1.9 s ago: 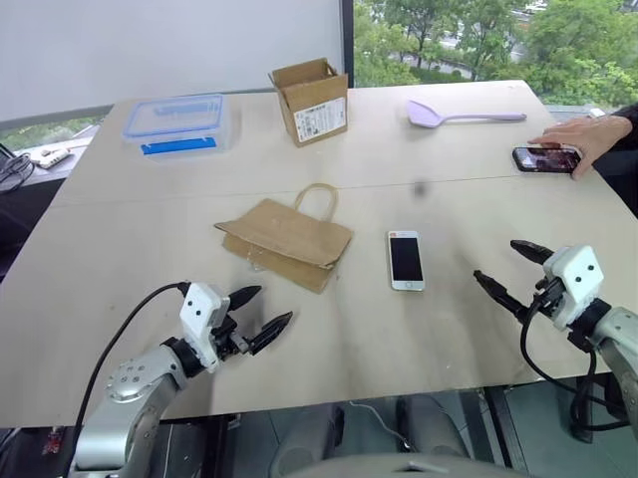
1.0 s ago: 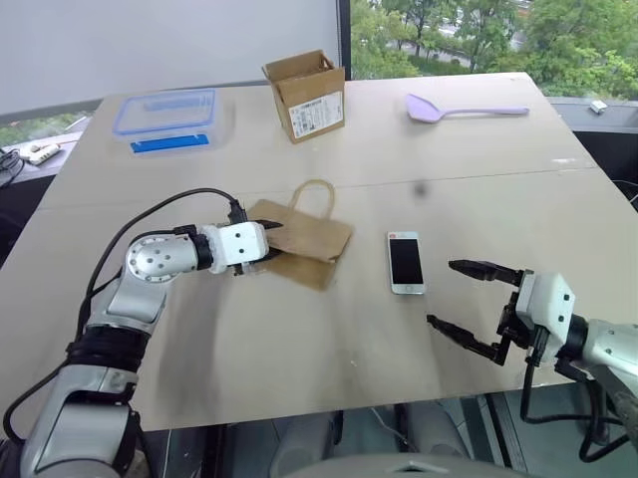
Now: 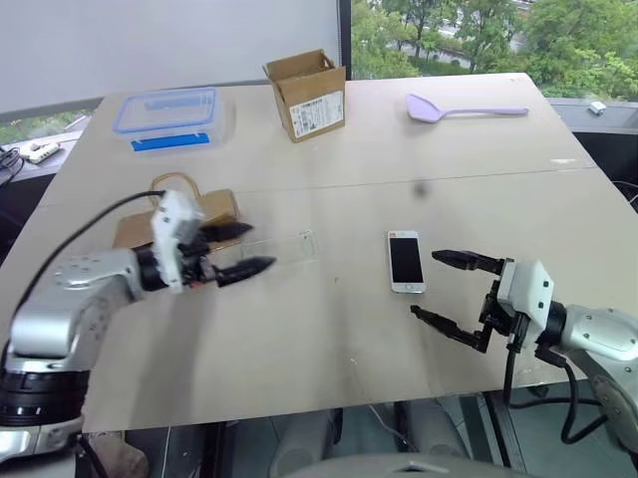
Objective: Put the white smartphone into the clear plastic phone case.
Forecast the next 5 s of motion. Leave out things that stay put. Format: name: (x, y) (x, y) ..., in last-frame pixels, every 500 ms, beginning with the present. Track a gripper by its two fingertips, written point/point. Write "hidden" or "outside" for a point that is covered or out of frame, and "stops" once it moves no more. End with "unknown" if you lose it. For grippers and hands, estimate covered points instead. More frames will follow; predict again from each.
brown paper bag: (176, 227) (178, 228) (179, 229) (184, 227) (192, 223) (188, 224) (181, 228) (185, 226) (183, 227) (173, 232) (170, 231)
clear plastic phone case: (280, 251) (301, 270) (321, 290) (352, 294) (370, 283) (373, 279) (366, 280) (366, 275) (363, 274) (356, 276) (354, 282)
white smartphone: (406, 261) (407, 261) (408, 262) (409, 260) (417, 260) (419, 259) (415, 258) (418, 256) (417, 253) (411, 250) (411, 253)
left gripper: (253, 227)/(276, 259) (284, 263)/(297, 283) (316, 299)/(318, 307) (351, 308)/(351, 313) (373, 296)/(373, 301) (377, 288)/(381, 307) (347, 272)/(358, 312) (326, 270)/(342, 312) (315, 271)/(331, 313) (290, 272)/(307, 318) (255, 282)/(275, 324)
right gripper: (432, 254)/(411, 308) (436, 261)/(414, 314) (441, 268)/(417, 320) (450, 267)/(424, 312) (446, 260)/(418, 301) (452, 255)/(420, 288) (441, 266)/(410, 293) (439, 269)/(410, 284) (440, 257)/(416, 274) (433, 247)/(413, 270) (431, 246)/(415, 273)

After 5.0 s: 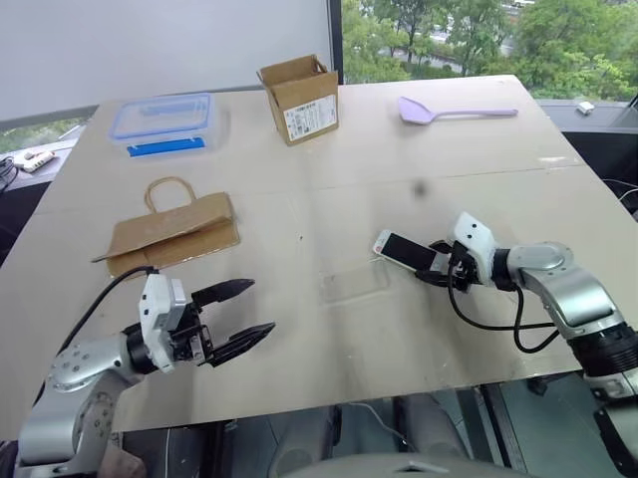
brown paper bag: (170, 231) (168, 232) (170, 231) (174, 228) (194, 221) (193, 222) (187, 224) (183, 226) stops
clear plastic phone case: (354, 282) (352, 288) (355, 292) (354, 300) (363, 297) (375, 281) (374, 278) (370, 278) (367, 278) stops
white smartphone: (411, 253) (392, 269) (380, 279) (377, 286) (386, 284) (397, 274) (397, 273) (396, 273) (393, 272) (387, 264) (385, 269)
left gripper: (255, 282)/(275, 324) (270, 287)/(289, 328) (287, 301)/(306, 342) (293, 302)/(312, 343) (311, 288)/(329, 327) (322, 265)/(343, 301) (322, 263)/(343, 299) (304, 272)/(320, 314) (298, 274)/(312, 317) stops
right gripper: (431, 246)/(415, 273) (406, 250)/(407, 284) (390, 252)/(402, 290) (377, 257)/(392, 303) (373, 243)/(382, 294) (385, 242)/(392, 290) (394, 252)/(395, 296) (409, 256)/(408, 296) (408, 254)/(408, 291) (402, 244)/(406, 282) (398, 246)/(406, 286)

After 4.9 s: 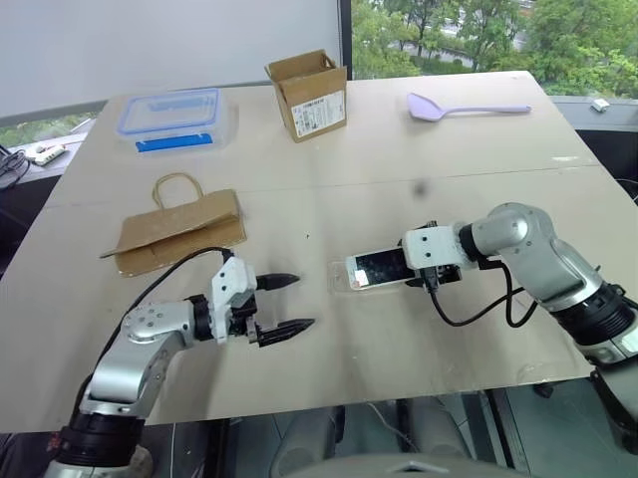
brown paper bag: (179, 228) (179, 228) (183, 226) (201, 218) (188, 224) (182, 227) (182, 227) (180, 228) stops
clear plastic phone case: (365, 278) (363, 288) (368, 287) (386, 274) (380, 270) (378, 268) (379, 268) (377, 268) stops
white smartphone: (385, 267) (387, 276) (389, 277) (403, 271) (396, 272) (393, 276) (393, 279) (387, 269) (382, 260) stops
left gripper: (300, 278)/(315, 320) (300, 279)/(315, 321) (309, 280)/(325, 320) (334, 255)/(354, 290) (333, 252)/(353, 286) (333, 251)/(354, 285) (333, 252)/(354, 287) stops
right gripper: (399, 244)/(406, 283) (397, 254)/(405, 300) (390, 261)/(390, 270) (391, 262)/(391, 267) (383, 253)/(384, 257) (383, 243)/(383, 247) (394, 261)/(393, 266) (397, 286)/(396, 290) (372, 280)/(371, 284) (356, 267)/(355, 271) (378, 243)/(377, 247)

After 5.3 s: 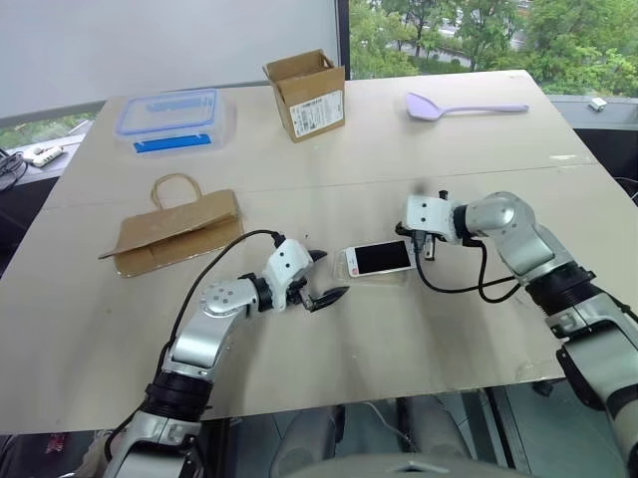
white smartphone: (381, 258) (379, 264) (379, 264) (376, 266) (371, 268) (375, 269) (378, 269) (371, 266) stops
left gripper: (327, 253)/(349, 287) (327, 253)/(349, 286) (326, 253)/(349, 285) (322, 255)/(344, 284) (309, 256)/(333, 284) (288, 245)/(312, 270) (309, 237)/(331, 266) (312, 239)/(335, 268) (307, 242)/(332, 270) stops
right gripper: (396, 227)/(396, 231) (383, 240)/(383, 244) (360, 244)/(360, 249) (352, 263)/(352, 268) (348, 262)/(348, 267) (375, 252)/(375, 256) (423, 270)/(422, 274) (408, 269)/(408, 273) stops

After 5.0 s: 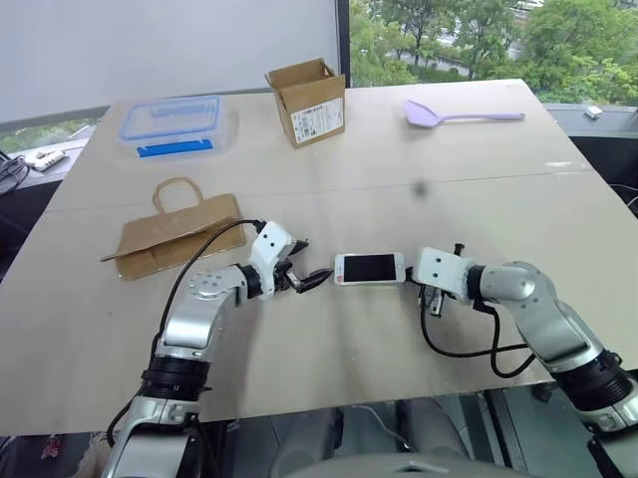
clear plastic phone case: (370, 271) (375, 271) (376, 270) (378, 269) (379, 267) (374, 267) (354, 270) (354, 270) (359, 274) (364, 278) (366, 279)
white smartphone: (370, 268) (375, 268) (376, 268) (378, 267) (379, 265) (374, 265) (354, 269) (354, 268) (359, 272) (364, 276) (366, 277)
left gripper: (308, 243)/(333, 270) (313, 244)/(338, 270) (314, 243)/(339, 269) (316, 242)/(341, 267) (317, 240)/(342, 265) (318, 237)/(344, 261) (322, 237)/(346, 262) (332, 247)/(341, 261) (340, 259)/(345, 268) (347, 271)/(349, 275) (358, 272)/(359, 275)
right gripper: (406, 271)/(406, 275) (417, 271)/(417, 275) (407, 264)/(407, 268) (405, 263)/(405, 267) (411, 261)/(411, 265) (415, 260)/(414, 264) (414, 260)/(414, 264) (396, 261)/(395, 265) (395, 268)/(394, 272) (394, 275)/(393, 279) (390, 280)/(390, 284)

